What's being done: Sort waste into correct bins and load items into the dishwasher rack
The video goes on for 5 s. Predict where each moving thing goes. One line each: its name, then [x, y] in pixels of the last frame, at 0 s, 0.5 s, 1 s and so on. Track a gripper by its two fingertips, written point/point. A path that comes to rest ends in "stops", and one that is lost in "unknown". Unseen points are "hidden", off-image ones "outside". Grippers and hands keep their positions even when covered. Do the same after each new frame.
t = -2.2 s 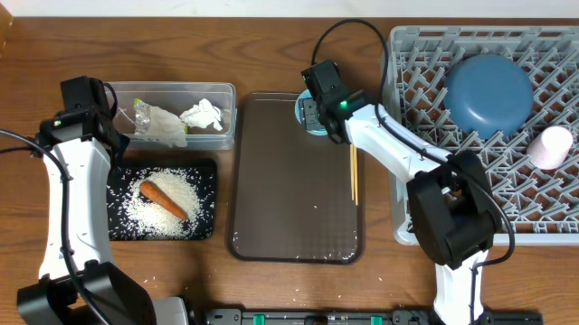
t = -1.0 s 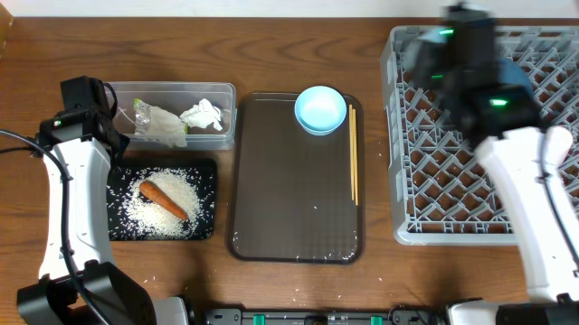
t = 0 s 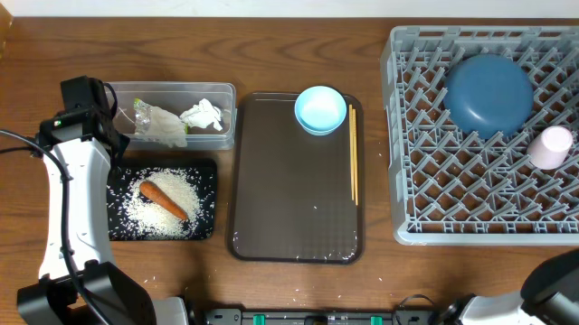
light blue cup: hidden [574, 160] [574, 160] [574, 160] [574, 160] [574, 160] [574, 158] [573, 151] [569, 138] [567, 127] hidden

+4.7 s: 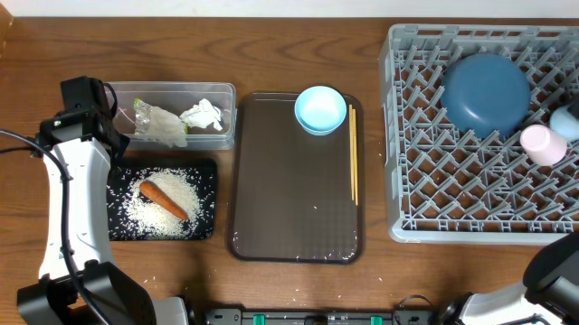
robot's right gripper: outside outside [564, 106]/[566, 107] [565, 124]/[569, 126] [565, 131]/[568, 133] [569, 132]/[570, 133] [560, 112]/[560, 112] [533, 120]/[533, 120] [542, 130]/[542, 130] [556, 138]/[556, 138] [553, 120]/[553, 120]

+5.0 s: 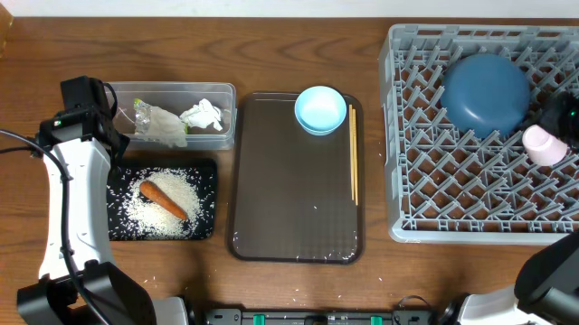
robot's right gripper: [553, 120]/[553, 120] [551, 126]/[551, 126] [547, 131]/[547, 131] [544, 138]/[544, 138] [567, 140]/[567, 140] [563, 137]/[563, 137] [569, 137]/[569, 137] [571, 144]/[571, 144] [570, 109]/[571, 110] [381, 71]/[422, 69] [282, 121]/[316, 103]

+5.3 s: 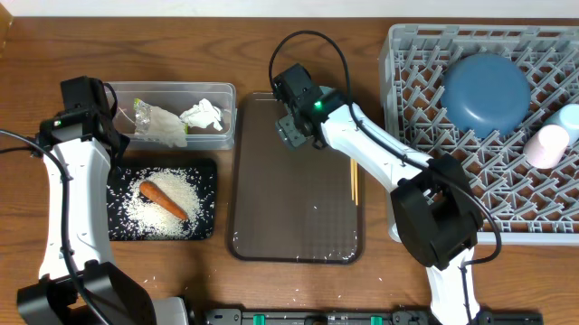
light blue bowl: [320, 110] [320, 110] hidden [375, 124] [428, 127] [455, 125] [453, 141] [456, 140] [458, 139] [465, 142] [467, 142]
robot's right gripper: [290, 131]/[315, 115] [297, 131]/[313, 121] [306, 134]/[306, 134] [318, 120]/[318, 120] [411, 123]/[411, 123] [429, 112]/[429, 112] [433, 133]/[433, 133] [453, 134]/[453, 134] [449, 129]/[449, 129] [463, 131]/[463, 131] [466, 130]/[466, 130]

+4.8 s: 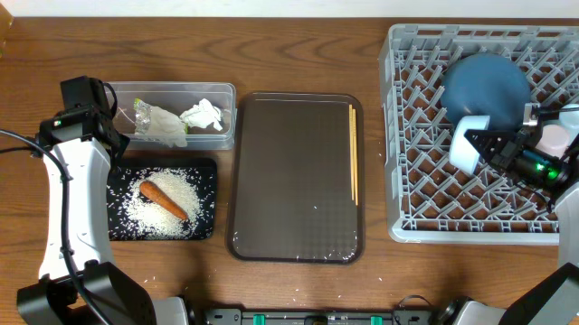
light blue bowl: [469, 144] [466, 141] [465, 139] [464, 140] [469, 143] [478, 145] [481, 152] [480, 162] hidden [482, 162] [482, 162]
robot's right gripper: [466, 133]/[466, 133] [464, 130]/[464, 130] [466, 129]/[466, 129] [466, 130]/[466, 130] [476, 132]/[476, 132] [476, 141]/[476, 143] [489, 153]/[501, 169] [454, 157]/[483, 175] [373, 148]/[422, 144] [308, 139]/[350, 131] [313, 155]/[350, 154]

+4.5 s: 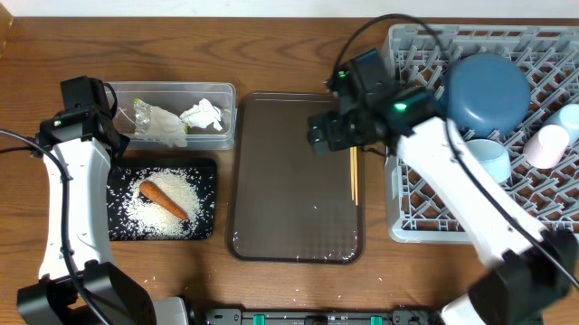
wooden chopstick: [352, 152] [352, 152] [352, 152] [352, 152] [352, 152] [350, 153] [345, 153] [339, 153] [405, 72] hidden hidden
robot's right gripper: [308, 139]/[350, 131] [313, 155]/[350, 154] [318, 149]/[355, 149] [318, 147]/[353, 148] [319, 155]/[354, 156] [319, 156]/[353, 157] [332, 158]/[339, 158] [339, 158]/[339, 158] [409, 86]/[409, 86] [401, 104]/[419, 105] [376, 112]/[406, 114]

